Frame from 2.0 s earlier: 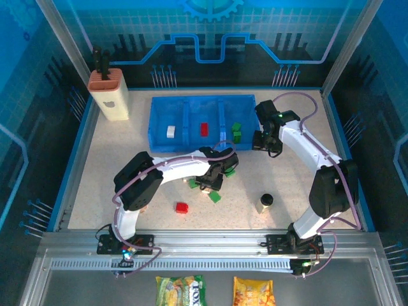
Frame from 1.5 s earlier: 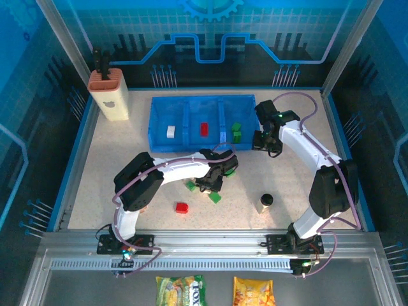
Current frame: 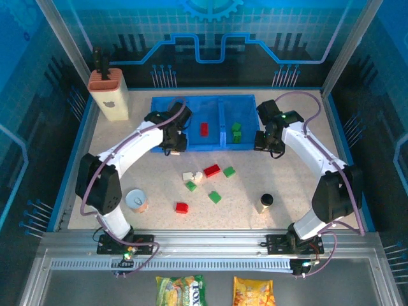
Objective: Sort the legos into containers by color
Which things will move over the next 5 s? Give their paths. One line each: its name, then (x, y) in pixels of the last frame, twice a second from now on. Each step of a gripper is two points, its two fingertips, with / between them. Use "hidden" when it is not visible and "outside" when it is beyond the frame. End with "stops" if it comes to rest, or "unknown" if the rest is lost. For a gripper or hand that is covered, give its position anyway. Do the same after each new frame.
long white lego brick: (175, 149) (164, 131) (163, 129) (163, 131) (165, 135) stops
robot's left gripper: (172, 143)/(179, 145) (159, 126)/(166, 127) (157, 124)/(164, 125) (158, 127)/(165, 128) (158, 126)/(166, 127) (156, 119)/(165, 120) (149, 129)/(158, 129) (136, 138)/(146, 138) (135, 142)/(145, 142) stops
robot's right gripper: (260, 145)/(271, 147) (261, 145)/(273, 147) (262, 145)/(273, 147) (262, 145)/(273, 147) (261, 146)/(272, 148) (252, 147)/(264, 148) (231, 152)/(243, 152) (212, 163)/(226, 160) (205, 170)/(222, 164) (201, 169)/(218, 164) (202, 169)/(217, 163)

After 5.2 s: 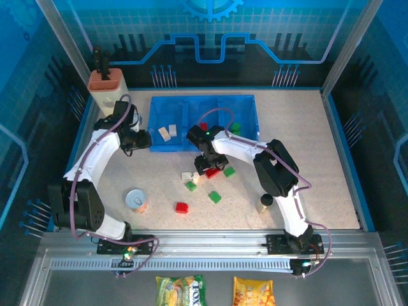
long red lego brick: (212, 171) (213, 172) (213, 172) (211, 169) (207, 158) (204, 143) stops
robot's right gripper: (203, 169)/(218, 164) (203, 172)/(219, 165) (205, 172)/(219, 166) (207, 172)/(219, 165) (200, 157)/(213, 152) (201, 139)/(214, 139) (196, 133)/(208, 134) (196, 136)/(210, 137) (194, 130)/(212, 132) (196, 137)/(213, 135) (205, 160)/(220, 155)

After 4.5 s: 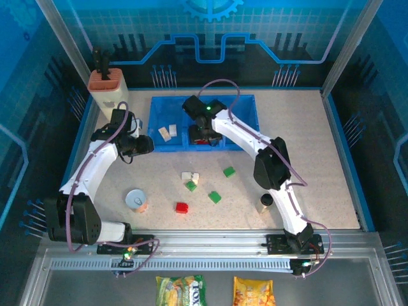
green lego brick: (229, 171) (229, 171) (229, 171) (229, 171) (229, 171) (229, 171) (232, 163) (236, 142) (237, 124) (234, 119) (233, 120)
robot's right gripper: (196, 137)/(213, 136) (206, 160)/(221, 155) (219, 172)/(233, 167) (223, 171)/(236, 167) (224, 172)/(235, 168) (225, 171)/(233, 169) (226, 164)/(235, 161) (235, 137)/(244, 136) (233, 121)/(242, 121) (230, 116)/(238, 116) (229, 113)/(240, 114)

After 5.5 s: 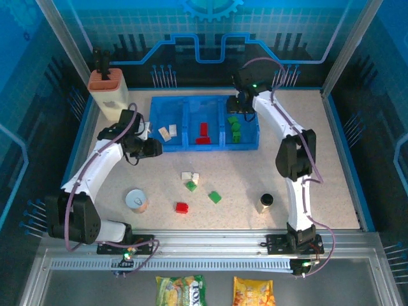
robot's left gripper: (149, 150)/(158, 149) (169, 157)/(178, 157) (186, 173)/(194, 177) (187, 177)/(195, 182) (188, 182)/(195, 187) (189, 182)/(195, 186) (203, 165)/(210, 168) (229, 140)/(235, 142) (242, 132)/(248, 135) stops
robot's right gripper: (232, 107)/(244, 107) (239, 122)/(252, 123) (244, 128)/(257, 129) (245, 129)/(258, 130) (245, 130)/(258, 131) (245, 130)/(258, 130) (251, 135)/(264, 136) (266, 133)/(279, 136) (276, 132)/(288, 136) stops

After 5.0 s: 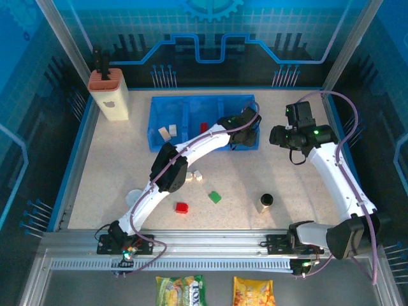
robot's left gripper: (242, 132)/(251, 135) (243, 121)/(252, 125) (217, 140)/(225, 144) (193, 156)/(202, 160) (194, 161)/(203, 169) (195, 165)/(202, 173) (195, 170)/(202, 177) (196, 171)/(200, 176) (192, 156)/(198, 161) (169, 137)/(176, 138) (167, 136)/(175, 137)
robot's right gripper: (276, 133)/(289, 137) (273, 135)/(285, 139) (260, 140)/(272, 142) (256, 142)/(268, 144) (255, 143)/(266, 145) (254, 141)/(266, 143) stops

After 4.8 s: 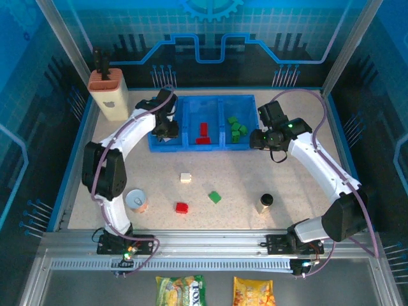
white lego brick: (186, 177) (186, 177) (186, 177) (186, 177) (186, 177) (185, 177) hidden hidden hidden hidden (172, 116)
robot's left gripper: (165, 132)/(172, 133) (167, 139)/(176, 140) (165, 133)/(175, 134) (163, 151)/(175, 152) (176, 166)/(191, 168) (178, 173)/(191, 175) (179, 175)/(188, 176) (171, 158)/(180, 159) (162, 130)/(171, 130) (163, 113)/(172, 112) (166, 114)/(176, 113)
robot's right gripper: (255, 139)/(267, 141) (256, 140)/(268, 142) (251, 142)/(263, 143) (237, 150)/(249, 150) (239, 152)/(251, 151) (240, 152)/(252, 152) (240, 152)/(252, 152) (240, 152)/(252, 152) (240, 153)/(252, 152) (243, 154)/(255, 153) (244, 152)/(257, 152)

